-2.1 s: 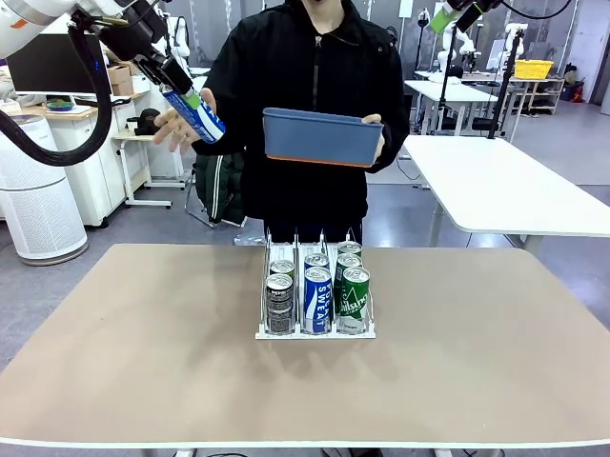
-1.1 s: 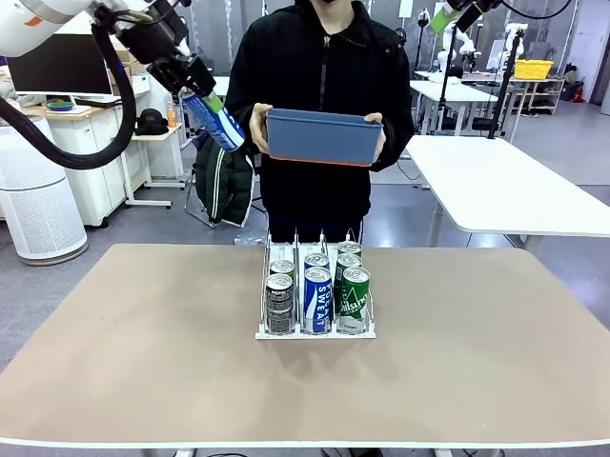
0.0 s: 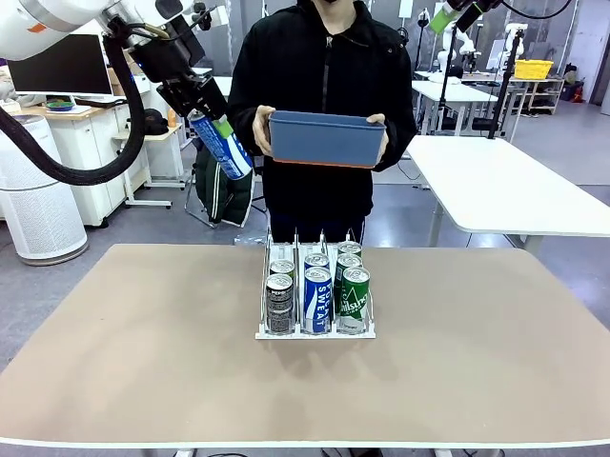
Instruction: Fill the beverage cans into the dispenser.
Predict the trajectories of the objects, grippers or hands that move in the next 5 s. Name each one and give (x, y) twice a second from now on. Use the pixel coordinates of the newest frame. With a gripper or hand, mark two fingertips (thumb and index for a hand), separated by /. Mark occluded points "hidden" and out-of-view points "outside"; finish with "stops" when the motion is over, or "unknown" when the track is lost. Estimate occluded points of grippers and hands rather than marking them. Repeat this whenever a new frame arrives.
blue Pocari Sweat can: (220, 145) (240, 167) (276, 208) (281, 215) (286, 221) (291, 229) (302, 248) (315, 267) (319, 278) (322, 294) (321, 304)
robot's left gripper: (227, 137)/(211, 134) (249, 159)/(229, 155) (285, 204)/(264, 194) (295, 219)/(275, 208) (298, 220)/(278, 209) (301, 230)/(282, 216) (313, 251)/(293, 230) (334, 280)/(309, 264) (335, 282)/(311, 266) (336, 297)/(314, 279) (335, 311)/(315, 290)

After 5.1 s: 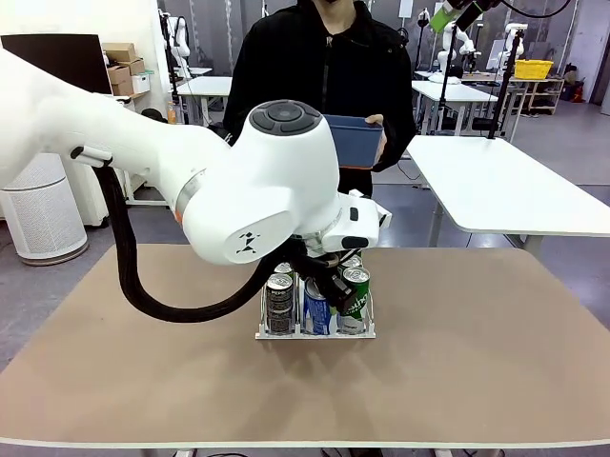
blue Pocari Sweat can: (320, 306) (315, 303) (317, 302) (316, 297) (314, 291) (313, 292) (312, 297) (315, 299) stops
robot's left gripper: (335, 311)/(314, 290) (327, 303)/(307, 284) (330, 303)/(310, 284) (329, 297)/(309, 280) (324, 291)/(304, 275) (324, 292)/(303, 277) (324, 299)/(304, 283) (328, 301)/(308, 286) (326, 301)/(306, 287) (331, 301)/(301, 282) (341, 290)/(306, 267)

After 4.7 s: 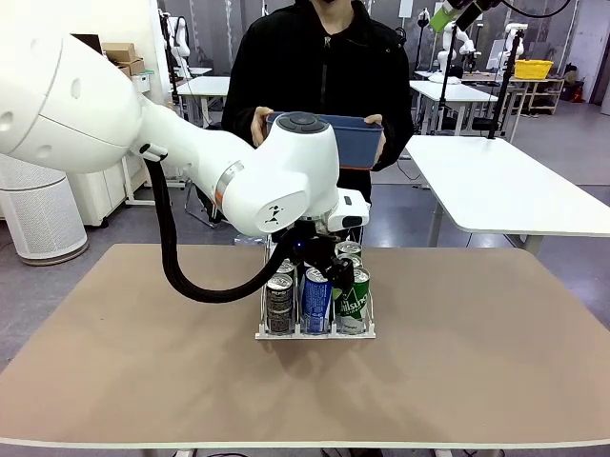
robot's left gripper: (335, 297)/(302, 275) (341, 290)/(306, 266) (340, 292)/(304, 269) (340, 286)/(305, 263) (317, 258)/(285, 235) (256, 218)/(232, 197) (207, 155)/(186, 141) (201, 123)/(179, 112) (202, 125)/(180, 113) (199, 85)/(172, 76) (202, 78)/(175, 69)

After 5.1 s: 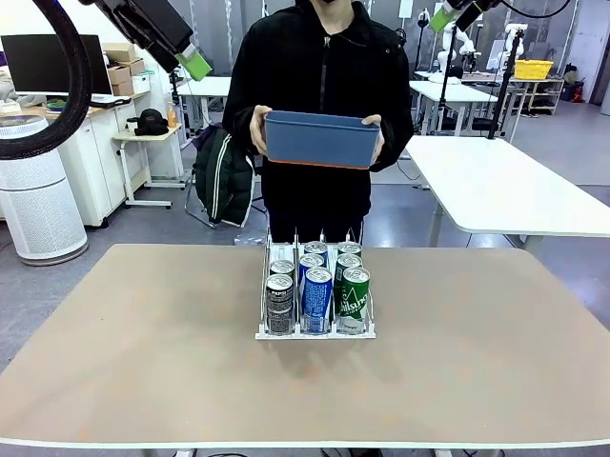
black Pepsi can: hidden hidden hidden (310, 122) (245, 61) (209, 98) (212, 107) (212, 113) (212, 115) stops
hand on the left: (271, 109)/(265, 150) (271, 109)/(265, 149) (287, 114)/(288, 135) (303, 120)/(312, 120) (242, 73)/(257, 93) (228, 89)/(215, 121) (232, 97)/(218, 130) (232, 102)/(218, 138) (232, 104)/(218, 141) stops
hand on the right: (362, 121)/(378, 153) (363, 121)/(378, 152) (363, 120)/(377, 152) (362, 119)/(376, 151) (363, 117)/(376, 149) (362, 119)/(378, 147) (367, 120)/(382, 150) (374, 124)/(388, 154) stops
robot's left gripper: (202, 78)/(175, 69) (202, 78)/(175, 69) (202, 78)/(175, 69) (202, 78)/(175, 69) (202, 78)/(175, 69) (202, 78)/(175, 69) (202, 78)/(175, 69) (201, 79)/(174, 70) (193, 79)/(164, 67) (193, 87)/(168, 73) (190, 86)/(169, 72)

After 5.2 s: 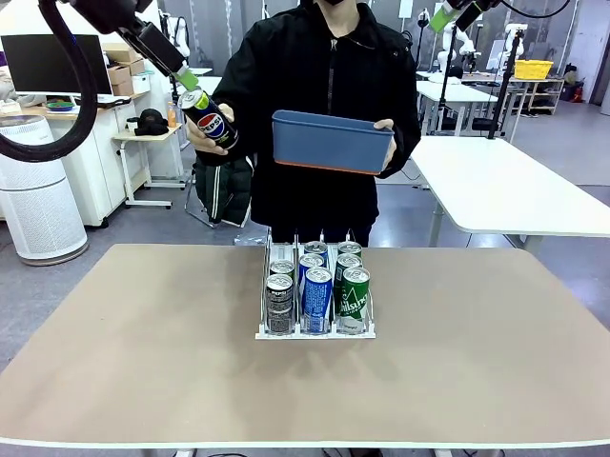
robot's left gripper: (192, 88)/(172, 73) (193, 84)/(172, 70) (201, 93)/(180, 80) (204, 102)/(185, 90) (206, 112)/(188, 100) (207, 115)/(188, 103) (208, 115)/(190, 103) (208, 116)/(198, 109) stops

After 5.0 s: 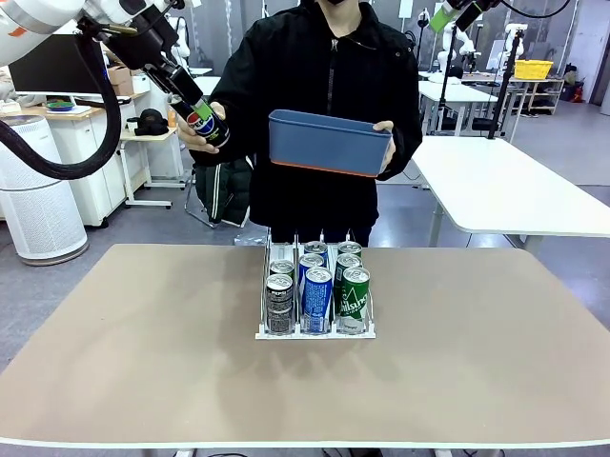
black Pepsi can: (200, 118) (200, 118) (200, 118) (200, 118) (200, 118) (200, 118) (230, 141) (241, 163) (247, 184) (252, 205) (264, 222)
hand on the left: (217, 104)/(206, 142) (217, 104)/(206, 142) (217, 104)/(194, 143) (216, 105)/(175, 144) (223, 106)/(175, 146) (260, 109)/(251, 151) (272, 109)/(269, 154) (275, 110)/(271, 155) (278, 111)/(272, 155) (280, 112)/(274, 155) outside
hand on the right: (373, 128)/(388, 157) (374, 127)/(389, 157) (371, 127)/(385, 157) (364, 127)/(377, 157) (360, 126)/(373, 157) (367, 123)/(381, 154) (370, 123)/(384, 155) stops
robot's left gripper: (207, 117)/(194, 110) (207, 117)/(194, 110) (207, 118)/(194, 111) (207, 118)/(194, 111) (207, 118)/(194, 111) (207, 118)/(194, 111) (239, 137)/(224, 132) (259, 183)/(244, 175) (261, 206)/(247, 197) (262, 206)/(247, 197) (279, 222)/(259, 210)

